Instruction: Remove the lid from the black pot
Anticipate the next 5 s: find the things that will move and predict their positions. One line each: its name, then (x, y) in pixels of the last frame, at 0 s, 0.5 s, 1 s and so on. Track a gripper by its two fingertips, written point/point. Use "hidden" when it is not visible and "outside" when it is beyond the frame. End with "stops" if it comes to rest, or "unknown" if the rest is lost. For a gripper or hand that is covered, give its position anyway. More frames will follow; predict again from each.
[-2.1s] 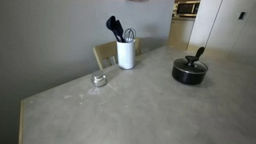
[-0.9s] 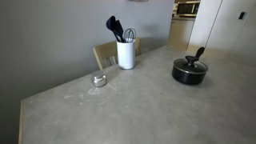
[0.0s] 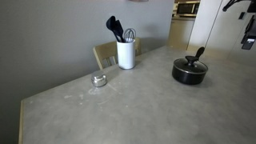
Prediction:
gripper: (244, 43)/(246, 48) (244, 43)/(246, 48) (244, 43)/(246, 48) (245, 44)/(247, 49) (245, 43)/(244, 48) (234, 44)/(232, 49) (223, 46)/(220, 51) (202, 51)/(200, 57) (200, 53)/(197, 58) (199, 55)/(195, 60) (198, 54)/(194, 59)

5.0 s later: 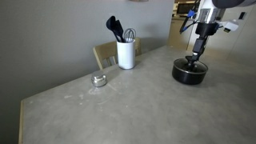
glass lid with black knob: (191, 65) (191, 65) (190, 65) (189, 65) (186, 65) (184, 65) (183, 65) stops
black pot with handle: (190, 71) (190, 71) (190, 71) (188, 71) (186, 71) (184, 72) stops
gripper: (198, 54)/(194, 59) (198, 59)/(195, 63) (197, 62)/(196, 63) (196, 61)/(195, 63) (194, 58)/(193, 60) (190, 56)/(190, 58) (194, 58)/(193, 60) (196, 58)/(194, 60) (193, 55)/(186, 57) (182, 58)/(169, 59) (178, 59)/(170, 59)

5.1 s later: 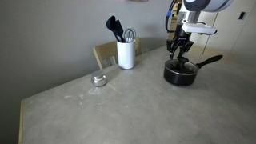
glass lid with black knob: (182, 66) (182, 66) (182, 66) (183, 66) (186, 64) (185, 64) (177, 67) (166, 81) (157, 97) (155, 102) (154, 103)
gripper: (179, 59)/(171, 59) (187, 57)/(175, 58) (192, 58)/(178, 60) (190, 61)/(182, 62) (191, 61)/(186, 62) (192, 54)/(188, 56) (182, 58)/(178, 61) (170, 72)/(166, 76) (161, 90)/(156, 94) (159, 92)/(150, 98) (160, 80)/(147, 88)

